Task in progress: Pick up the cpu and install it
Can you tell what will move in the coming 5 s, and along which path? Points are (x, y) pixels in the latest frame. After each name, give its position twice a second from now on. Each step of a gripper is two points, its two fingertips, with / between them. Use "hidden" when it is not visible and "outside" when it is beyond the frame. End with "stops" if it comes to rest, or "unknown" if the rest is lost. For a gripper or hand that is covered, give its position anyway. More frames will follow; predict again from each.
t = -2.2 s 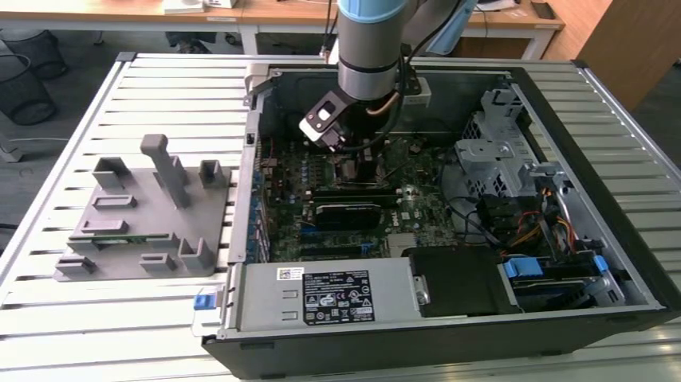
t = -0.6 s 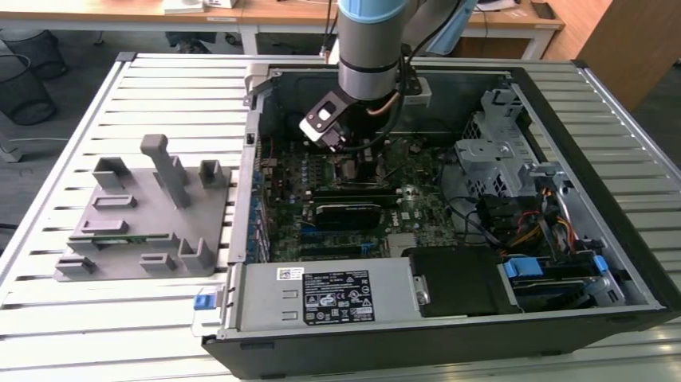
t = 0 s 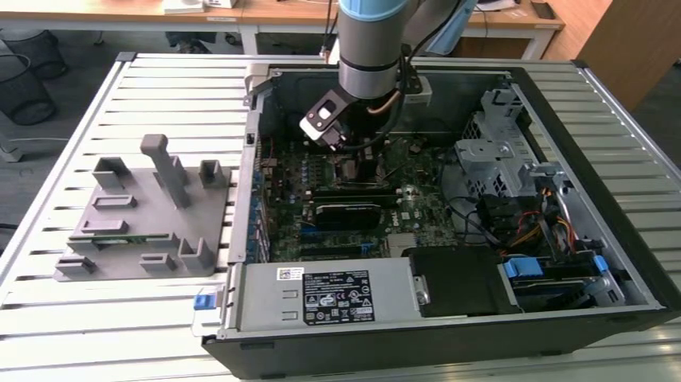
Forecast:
gripper: (360, 184)/(357, 162) (361, 181)/(357, 158) (360, 175)/(358, 159) (360, 169)/(359, 163) (359, 164)/(359, 164) (359, 163)/(359, 163) (360, 162)/(359, 162) (360, 161)/(360, 161) (360, 159)/(360, 159) (360, 156)/(360, 155) (361, 149)/(361, 149)

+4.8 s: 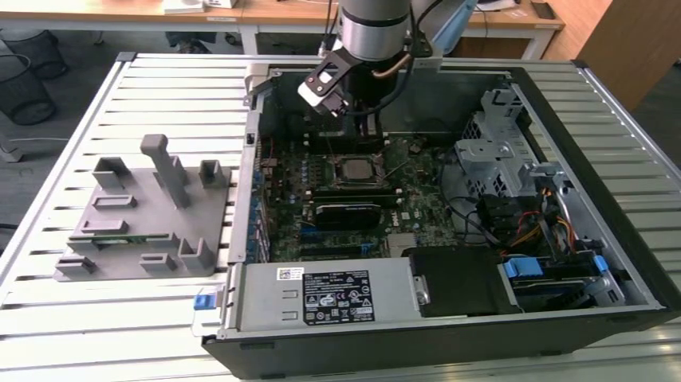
gripper: (361, 152)/(361, 152) (362, 143)/(362, 143) (363, 140)/(363, 139) (363, 142)/(363, 142) (366, 142)/(366, 142) (372, 142)/(371, 142) (379, 142)/(379, 141) (383, 141)/(383, 141) (388, 141)/(388, 141) (390, 143)/(390, 142) (393, 144)/(393, 144)

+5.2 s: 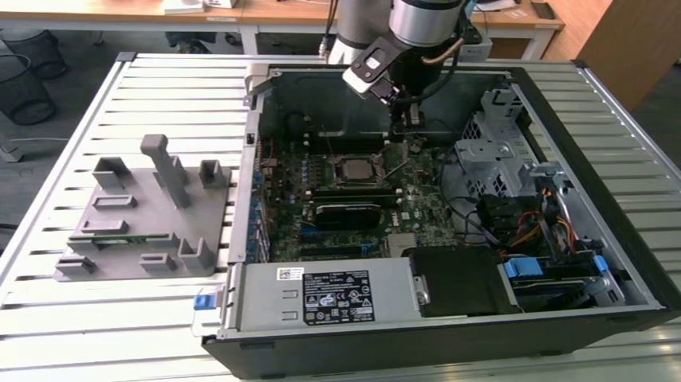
gripper: (395, 144)/(394, 144) (399, 145)/(399, 145) (402, 146)/(402, 146) (406, 147)/(406, 146) (409, 147)/(409, 147) (411, 148)/(411, 148) stops

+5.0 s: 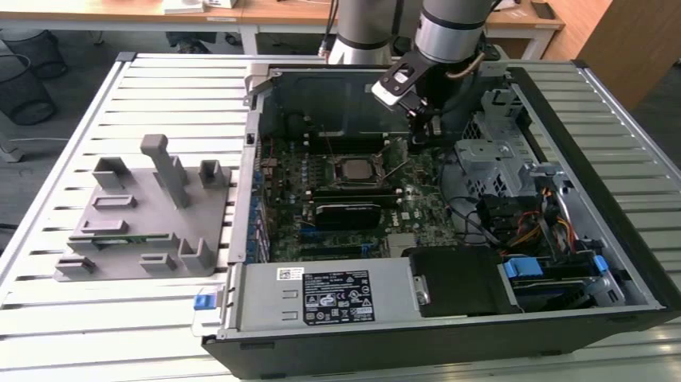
gripper: (411, 153)/(411, 153) (409, 153)/(409, 153) (407, 153)/(407, 153) (406, 154)/(406, 153) (405, 154)/(405, 153) (404, 154)/(404, 154) (400, 155)/(400, 155) (396, 157)/(396, 157) stops

